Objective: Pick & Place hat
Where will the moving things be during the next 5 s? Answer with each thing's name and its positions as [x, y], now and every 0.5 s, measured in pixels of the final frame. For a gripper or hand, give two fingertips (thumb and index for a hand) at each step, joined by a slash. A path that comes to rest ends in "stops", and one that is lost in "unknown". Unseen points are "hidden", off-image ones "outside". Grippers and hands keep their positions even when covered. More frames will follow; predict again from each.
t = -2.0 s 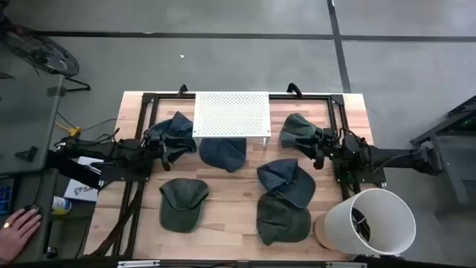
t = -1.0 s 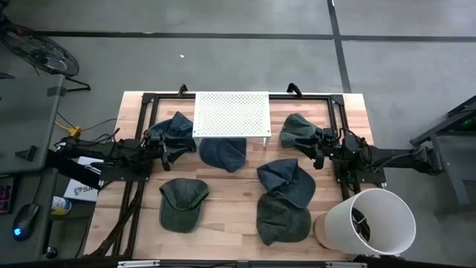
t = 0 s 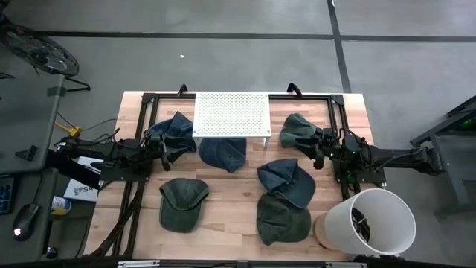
dark green baseball cap: [303, 135] [303, 135] [303, 135] [303, 135] [303, 135] [303, 135] [303, 135] [303, 135] [303, 135] [302, 135] [299, 122]
human hand on the right: outside outside outside outside outside outside [295, 267]/[310, 257] [292, 265]/[303, 247] [293, 265]/[303, 245] [295, 266]/[306, 247] outside
robot's right gripper: [295, 145]/[295, 140] [295, 145]/[295, 140] [295, 145]/[295, 140] [296, 144]/[296, 139] [302, 119]/[308, 114] [287, 108]/[294, 106] [291, 114]/[298, 112] [293, 122]/[300, 120] [295, 125]/[301, 123] [298, 122]/[298, 122] [302, 107]/[302, 107]

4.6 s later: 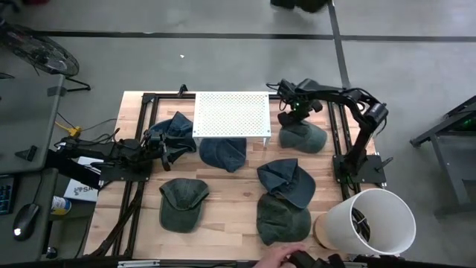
dark green baseball cap: [302, 135] [298, 118] [293, 105] [287, 105] [281, 105] [279, 104] [275, 103] [265, 100] [253, 102] [255, 104] [257, 104]
robot's left gripper: [186, 141]/[188, 150] [186, 141]/[188, 150] [186, 141]/[188, 150] [186, 141]/[188, 150] [185, 138]/[187, 147] [180, 128]/[182, 133] [180, 127]/[180, 133] [183, 103]/[190, 114] [220, 84]/[232, 96] [242, 88]/[252, 101] [246, 94]/[255, 108]
robot's right gripper: [298, 120]/[299, 120] [303, 104]/[303, 104] [302, 92]/[302, 92] [299, 94]/[299, 94] [291, 97]/[291, 97] [290, 98]/[290, 98] [287, 96]/[287, 96] [275, 93]/[275, 93] [265, 94]/[265, 94] [264, 96]/[264, 96] [266, 93]/[266, 93]

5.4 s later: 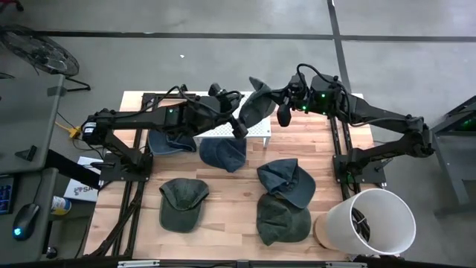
dark green baseball cap: [257, 104] [258, 105] [259, 106] [253, 107] [232, 120] [216, 133] [209, 120] [207, 116] [213, 110] [216, 106] [216, 106]
robot's left gripper: [244, 96]/[254, 109] [247, 101]/[251, 107] [254, 106]/[255, 107] [250, 101]/[250, 101] [239, 104]/[239, 104] [216, 113]/[216, 113] [205, 106]/[205, 106] [205, 98]/[205, 98] [210, 89]/[210, 89] [212, 83]/[212, 83] [211, 80]/[212, 85]
robot's right gripper: [266, 93]/[266, 93] [265, 93]/[265, 93] [265, 94]/[265, 94] [267, 94]/[268, 94] [274, 95]/[276, 90] [275, 97]/[277, 92] [275, 97]/[277, 92] [276, 94]/[279, 89] [277, 93]/[279, 88] [274, 97]/[277, 92] [274, 98]/[277, 93]

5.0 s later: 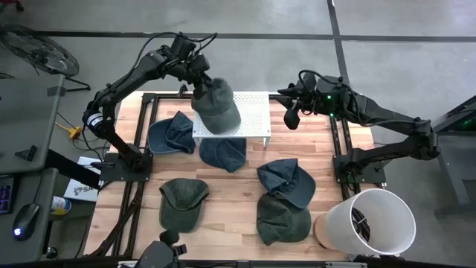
robot's left gripper: [211, 80]/[212, 85] [211, 80]/[215, 90] [223, 107]/[228, 118] [230, 124]/[235, 135] [225, 124]/[230, 134] [224, 126]/[229, 136] [223, 121]/[227, 128] [224, 126]/[225, 127] [216, 131]/[216, 131] stops

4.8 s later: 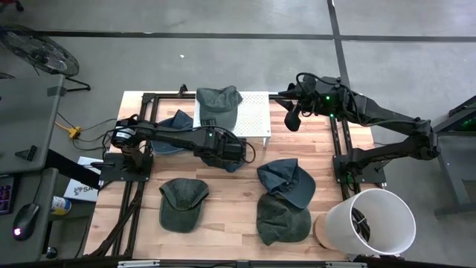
robot's left gripper: [212, 136]/[212, 136] [218, 124]/[219, 125] [220, 93]/[222, 104] [213, 76]/[216, 84] [217, 83]/[219, 90] [221, 83]/[222, 91] [220, 87]/[222, 93] [220, 90]/[221, 95] [217, 91]/[217, 91] [218, 96]/[218, 96] [214, 97]/[215, 97]
robot's right gripper: [275, 100]/[277, 95] [275, 101]/[277, 96] [275, 106]/[278, 101] [278, 111]/[281, 106] stops

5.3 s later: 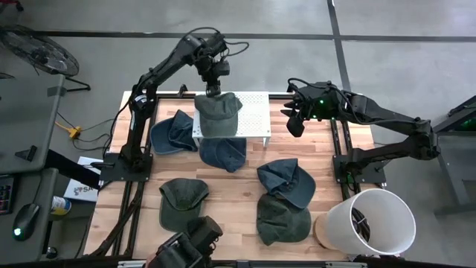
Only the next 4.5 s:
robot's left gripper: [218, 88]/[218, 91] [233, 99]/[234, 104] [242, 115]/[243, 120] [235, 120]/[236, 125] [232, 121]/[233, 126] [234, 104]/[236, 109] [195, 72]/[199, 76] [178, 91]/[183, 93] [162, 111]/[170, 114] [160, 110]/[171, 114]
robot's right gripper: [280, 111]/[283, 107] [281, 108]/[284, 103] [283, 102]/[286, 98] [283, 102]/[286, 97] [283, 102]/[286, 97] [284, 102]/[286, 98] [284, 106]/[286, 101] stops

